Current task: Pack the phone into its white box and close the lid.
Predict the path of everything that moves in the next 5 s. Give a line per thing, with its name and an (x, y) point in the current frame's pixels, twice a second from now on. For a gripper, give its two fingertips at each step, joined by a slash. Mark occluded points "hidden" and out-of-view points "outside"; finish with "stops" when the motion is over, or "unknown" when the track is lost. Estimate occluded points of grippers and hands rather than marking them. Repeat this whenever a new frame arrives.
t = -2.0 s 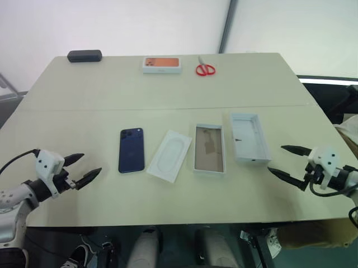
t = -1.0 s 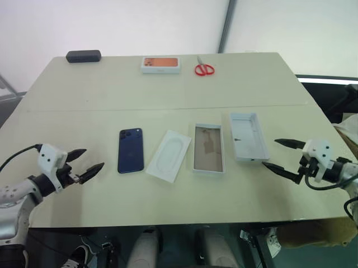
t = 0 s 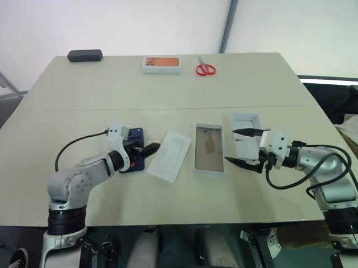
white insert tray: (170, 156) (170, 156) (172, 156) (174, 157) (176, 157) (176, 153) (169, 143) (164, 126) (171, 128) (178, 138) (185, 140)
white box base with brown interior: (210, 150) (210, 150) (211, 150) (211, 150) (210, 150) (210, 150) (211, 150) (206, 143) (189, 145) stops
left gripper: (153, 145)/(161, 145) (169, 152)/(173, 150) (172, 149)/(177, 146) (169, 155)/(172, 153) (168, 157)/(170, 155) (165, 153)/(166, 152) (158, 144)/(160, 143) (152, 128)/(154, 127) (159, 131)/(161, 130) (166, 139)/(167, 137) (173, 141)/(175, 139)
right gripper: (232, 131)/(224, 157) (233, 131)/(224, 156) (232, 130)/(223, 155) (231, 130)/(221, 156) (229, 130)/(220, 156) (225, 135)/(216, 159) (209, 155)/(207, 174) (200, 164)/(200, 167) (185, 160)/(185, 172) (214, 136)/(205, 159) (220, 127)/(209, 148)

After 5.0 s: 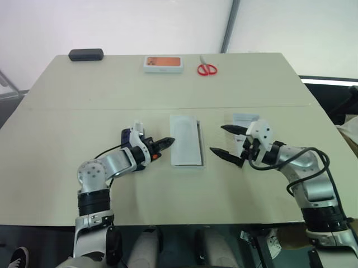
left gripper: (173, 141)/(175, 139) (180, 136)/(182, 133) (167, 130)/(172, 128) (147, 129)/(159, 132) (150, 131)/(162, 135) (138, 133)/(144, 132) (122, 138)/(126, 135) (119, 147)/(121, 143) (125, 146)/(128, 143) (131, 148)/(134, 144) (138, 152)/(143, 148)
right gripper: (220, 127)/(209, 148) (219, 128)/(208, 149) (207, 125)/(197, 143) (185, 143)/(185, 145) (183, 146)/(183, 147) (180, 133)/(180, 134) (163, 137)/(163, 138) (143, 151)/(143, 152) (146, 150)/(146, 152) stops

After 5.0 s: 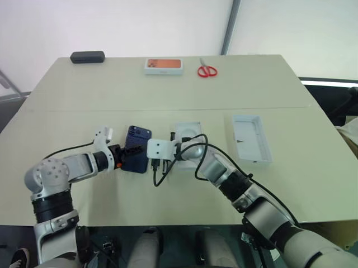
dark blue phone: (136, 149) (135, 149) (136, 148) (135, 149) (129, 132) (138, 131) (141, 133) (145, 135) stops
white insert tray: (190, 145) (189, 145) (189, 145) (189, 145) (191, 145) (191, 145) (191, 145) (191, 145) (184, 144) (173, 143) (167, 143)
white box base with brown interior: (190, 146) (189, 146) (189, 146) (189, 146) (191, 146) (191, 146) (191, 146) (191, 146) (184, 145) (173, 144) (167, 145)
white box lid with phone picture: (251, 140) (250, 140) (250, 140) (250, 140) (253, 139) (251, 138) (251, 138) (251, 138) (247, 138) stops
left gripper: (138, 152)/(143, 148) (138, 151)/(142, 147) (137, 154)/(140, 151) (136, 154)/(138, 152) (132, 137)/(134, 135) (141, 138)/(143, 136) (144, 140)/(146, 138) (148, 142)/(149, 140) (147, 141)/(149, 139) (147, 140)/(149, 138) (150, 140)/(152, 138)
right gripper: (148, 150)/(148, 151) (148, 151)/(148, 152) (148, 151)/(148, 152) (149, 151)/(148, 153) (164, 147)/(162, 166) (192, 159)/(194, 179) (190, 160)/(191, 175) (188, 161)/(189, 171) (181, 161)/(181, 169) (171, 158)/(170, 170) (172, 150)/(170, 170)

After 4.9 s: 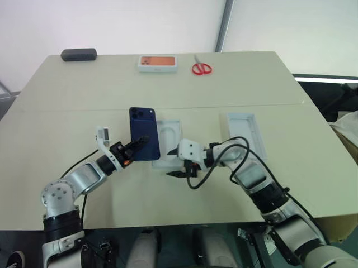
dark blue phone: (144, 134) (158, 136) (171, 141) (171, 142) (170, 143) (177, 142) (194, 141) (205, 142) stops
white box base with brown interior: (167, 145) (170, 145) (171, 145) (170, 145) (170, 145) (177, 144) (194, 143) (206, 144) stops
white box lid with phone picture: (246, 137) (249, 138) (251, 138) (250, 138) (250, 138) (251, 139) (254, 140) (255, 141) (252, 139) stops
left gripper: (148, 140)/(149, 137) (161, 142)/(162, 140) (166, 138)/(169, 133) (158, 140)/(161, 137) (151, 142)/(153, 141) (157, 145)/(159, 145) (178, 143)/(179, 143) (188, 144)/(190, 144) (188, 146)/(190, 146) (172, 137)/(180, 142) (163, 134)/(175, 146)
right gripper: (167, 154)/(166, 174) (191, 136)/(186, 154) (197, 138)/(192, 156) (196, 139)/(193, 150) (194, 141)/(193, 145) (198, 143)/(198, 145) (211, 144)/(211, 146) (220, 146)/(220, 147) (220, 146)/(220, 148) (220, 125)/(214, 136) (225, 116)/(215, 132)

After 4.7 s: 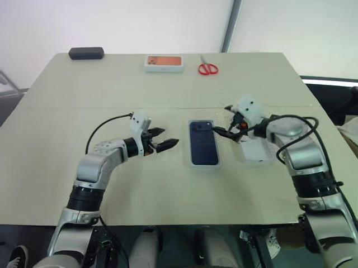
dark blue phone: (204, 143) (203, 143) (202, 143) (201, 143) (201, 143) (201, 143) (200, 142) (199, 142) stops
white box base with brown interior: (204, 145) (203, 145) (202, 145) (202, 145) (202, 145) (201, 144) (201, 144) (199, 143) stops
white box lid with phone picture: (253, 138) (252, 138) (251, 138) (251, 138) (251, 138) (245, 134) (239, 131) (191, 114) (187, 106) (172, 131) (180, 134)
left gripper: (166, 130)/(180, 140) (161, 137)/(173, 151) (157, 143)/(166, 162) (157, 146)/(164, 167) (158, 146)/(166, 167) (157, 143)/(166, 163) (157, 141)/(167, 159) (146, 129)/(159, 144) (144, 123)/(160, 136) (148, 123)/(160, 133) (167, 133)/(171, 137)
right gripper: (224, 108)/(212, 128) (225, 121)/(216, 134) (225, 135)/(221, 140) (224, 140)/(222, 142) (224, 141)/(221, 143) (225, 138)/(222, 139) (226, 134)/(224, 136) (186, 113)/(185, 112) (184, 103)/(182, 102) (169, 126)/(167, 124) (180, 127)/(177, 125)

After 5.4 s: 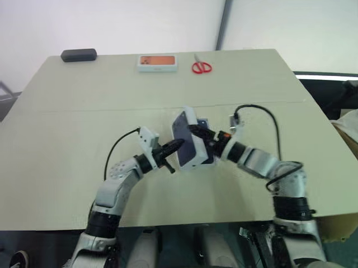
white box lid with phone picture: (189, 138) (193, 143) (194, 144) (200, 141) (206, 137) (203, 139) (201, 141) (199, 142) (200, 142) (198, 142) (197, 144)
left gripper: (183, 140)/(185, 141) (181, 143)/(183, 144) (174, 148)/(175, 148) (181, 143)/(183, 144) (187, 135)/(189, 136) (185, 137)/(186, 138) (182, 139)/(184, 140) (180, 140)/(181, 140) (178, 127)/(180, 128) (185, 124)/(187, 125) (189, 130)/(191, 131)
right gripper: (190, 128)/(188, 126) (203, 126)/(201, 125) (207, 130)/(206, 131) (213, 130)/(212, 131) (220, 128)/(219, 130) (217, 131)/(217, 133) (215, 135)/(215, 136) (214, 135)/(214, 137) (219, 129)/(218, 130) (214, 127)/(213, 128) (206, 133)/(206, 135)

